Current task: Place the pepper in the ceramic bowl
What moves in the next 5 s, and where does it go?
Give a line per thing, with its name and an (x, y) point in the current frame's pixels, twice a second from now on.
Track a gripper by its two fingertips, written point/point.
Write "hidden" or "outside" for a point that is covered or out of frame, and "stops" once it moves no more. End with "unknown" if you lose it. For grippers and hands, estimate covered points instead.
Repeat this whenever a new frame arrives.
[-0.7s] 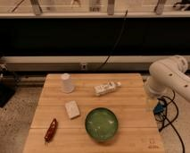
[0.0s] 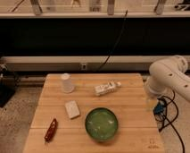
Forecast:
robot's right gripper: (148, 111)/(142, 89) (148, 111)/(142, 89) (147, 111)/(142, 89) (135, 110)/(129, 89) (126, 110)/(118, 89) (118, 110)/(110, 90) (110, 110)/(100, 91) (101, 111)/(90, 93) (95, 112)/(83, 95) (91, 114)/(77, 98) (85, 115)/(70, 100)

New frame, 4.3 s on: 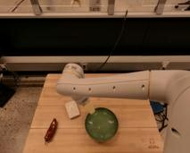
robot's right gripper: (92, 113)/(79, 97) (86, 114)/(71, 99) (81, 115)/(65, 101) (77, 115)/(61, 102) (75, 116)/(59, 104) (72, 118)/(55, 107) (70, 120)/(52, 110) (67, 121)/(52, 114) (68, 124)/(49, 115) (67, 125)/(47, 117) (65, 125)/(45, 118)

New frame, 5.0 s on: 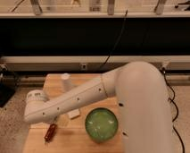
robot's right gripper: (65, 125)/(45, 118) (64, 126)/(43, 120) (63, 127)/(42, 121) (63, 127)/(41, 122) (62, 128)/(40, 123) (61, 128)/(39, 124) (60, 128)/(38, 124) (60, 128)/(37, 125) (59, 128)/(37, 126) stops

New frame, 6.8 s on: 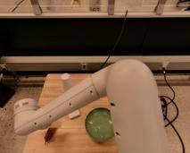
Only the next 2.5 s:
robot's right gripper: (59, 127)/(35, 125) (59, 128)/(36, 127) (59, 132)/(38, 130) (60, 133)/(40, 132) (55, 134)/(46, 133) (51, 133)/(50, 133)

